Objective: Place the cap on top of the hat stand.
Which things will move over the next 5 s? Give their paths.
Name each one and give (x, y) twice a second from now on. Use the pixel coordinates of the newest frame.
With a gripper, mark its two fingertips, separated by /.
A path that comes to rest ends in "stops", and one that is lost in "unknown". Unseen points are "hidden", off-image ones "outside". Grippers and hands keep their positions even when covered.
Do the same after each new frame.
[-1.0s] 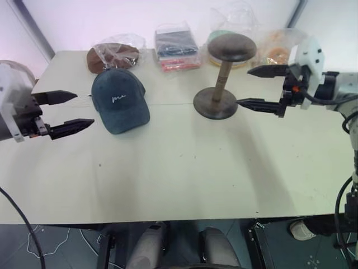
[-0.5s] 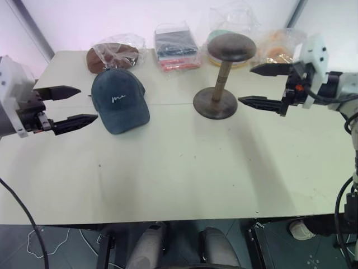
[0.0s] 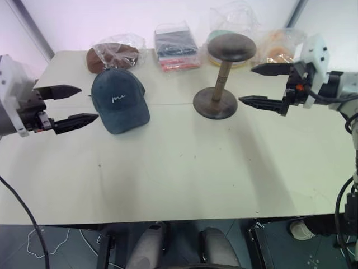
dark blue baseball cap: (120, 100) (120, 100) (120, 100) (122, 100) (124, 100) (125, 99) (127, 97) (131, 90) (158, 26) (187, 9) (211, 32)
left gripper: (82, 90)/(99, 115) (90, 86)/(109, 113) (121, 104)/(139, 129) (124, 128)/(135, 150) (119, 114)/(129, 137) (118, 111)/(126, 128) (121, 113)/(125, 121) (124, 109)/(126, 114) (143, 47)/(146, 53) (168, 28)/(170, 35) (194, 56)/(195, 61)
right gripper: (250, 69)/(238, 99) (249, 72)/(238, 100) (247, 81)/(235, 110) (245, 82)/(233, 109) (244, 81)/(232, 109) (245, 80)/(232, 108) (245, 80)/(233, 108) (246, 81)/(234, 108) (286, 57)/(269, 84) (305, 60)/(286, 85) (305, 71)/(285, 94)

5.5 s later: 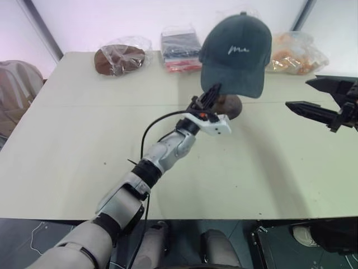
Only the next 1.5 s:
dark blue baseball cap: (235, 55) (236, 69) (233, 73) (230, 77)
left gripper: (219, 83)/(220, 88) (219, 97)/(225, 106) (216, 105)/(227, 120) (213, 113)/(229, 134)

